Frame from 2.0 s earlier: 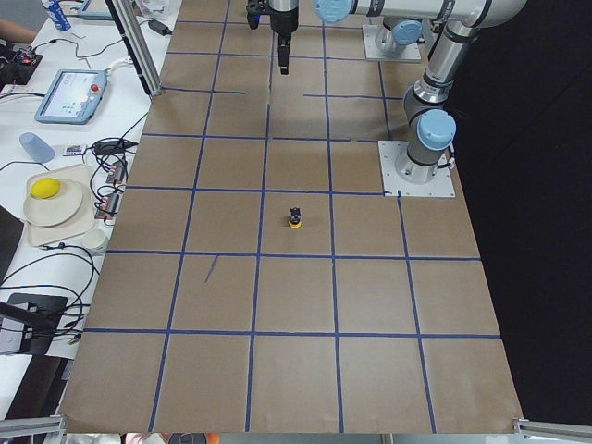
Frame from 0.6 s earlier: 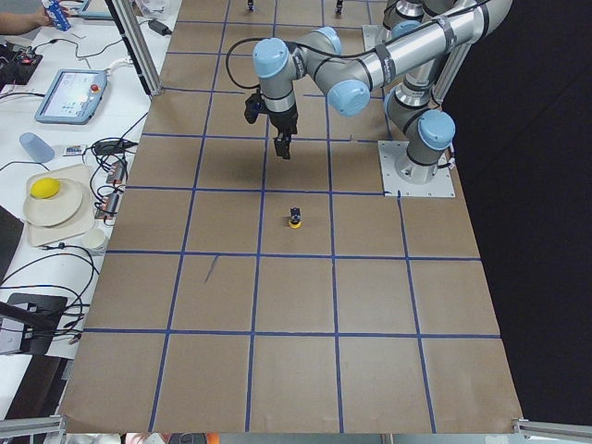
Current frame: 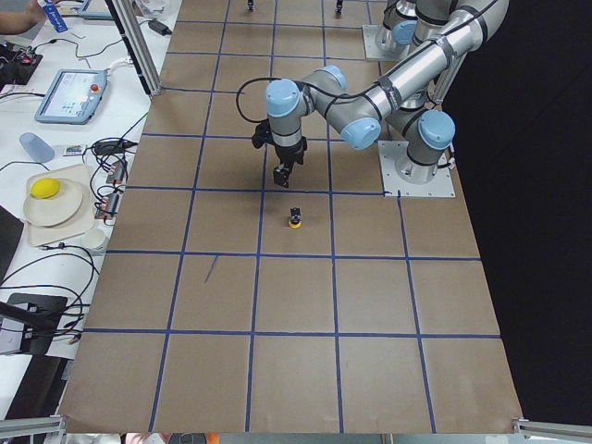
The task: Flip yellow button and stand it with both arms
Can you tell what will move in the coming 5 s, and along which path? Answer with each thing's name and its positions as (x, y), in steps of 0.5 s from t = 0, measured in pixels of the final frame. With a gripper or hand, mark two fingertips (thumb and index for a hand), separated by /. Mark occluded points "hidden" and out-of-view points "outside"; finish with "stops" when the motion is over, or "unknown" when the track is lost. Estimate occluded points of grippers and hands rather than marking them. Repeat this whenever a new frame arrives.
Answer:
human hand: (43, 8)/(47, 3) (43, 11)/(49, 8) (42, 13)/(51, 12) (41, 13)/(50, 12) (41, 13)/(51, 13) (42, 13)/(53, 12) (42, 12)/(54, 10) (45, 11)/(59, 9) (51, 12)/(65, 12) (55, 19)/(64, 24) outside
robot's left gripper: (286, 187)/(300, 166) (279, 212)/(299, 196) (276, 219)/(301, 211) (280, 222)/(305, 214) (279, 218)/(304, 210) (277, 218)/(302, 209) (276, 218)/(301, 209) (283, 218)/(308, 209) (289, 222)/(312, 214) (292, 220)/(304, 217) (287, 200)/(296, 198)

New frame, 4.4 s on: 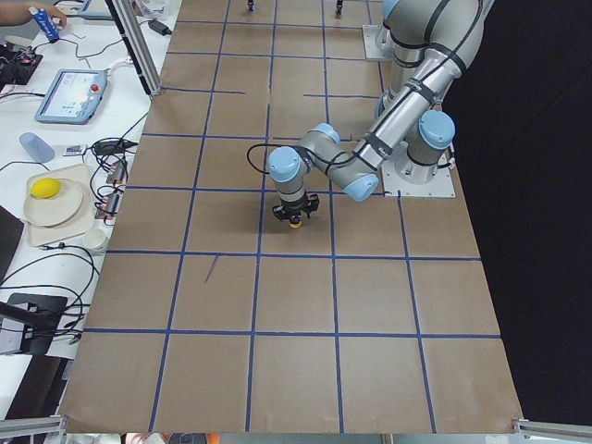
yellow push button with black body: (295, 219) hidden hidden hidden hidden (300, 16) hidden hidden hidden hidden hidden
robot's left gripper: (293, 221)/(305, 217) (287, 205)/(296, 202) (289, 168)/(298, 163) (300, 114)/(306, 107) (302, 63)/(307, 54) (301, 30)/(305, 21) (305, 12)/(308, 3) (305, 5)/outside outside stops

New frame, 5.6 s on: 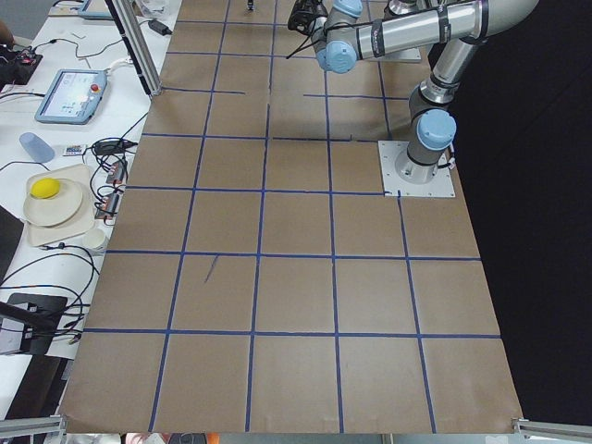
robot's left gripper: outside outside (300, 1)/outside (293, 16)/outside (282, 25)/outside (276, 50)/(281, 22) (271, 80)/(281, 54) (260, 97)/(273, 76) (256, 97)/(267, 76) (247, 93)/(256, 74) (257, 75)/(266, 57)
robot's right gripper: outside outside outside outside (300, 2)/outside outside (295, 1)/outside (297, 2)/outside (298, 5)/outside outside outside

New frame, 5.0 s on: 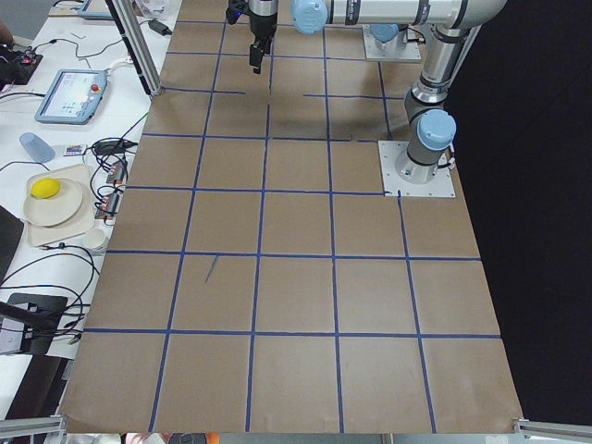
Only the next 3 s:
robot's left gripper: (257, 75)/(266, 57) (276, 65)/(284, 47) (280, 67)/(285, 48) (280, 72)/(282, 53) stops

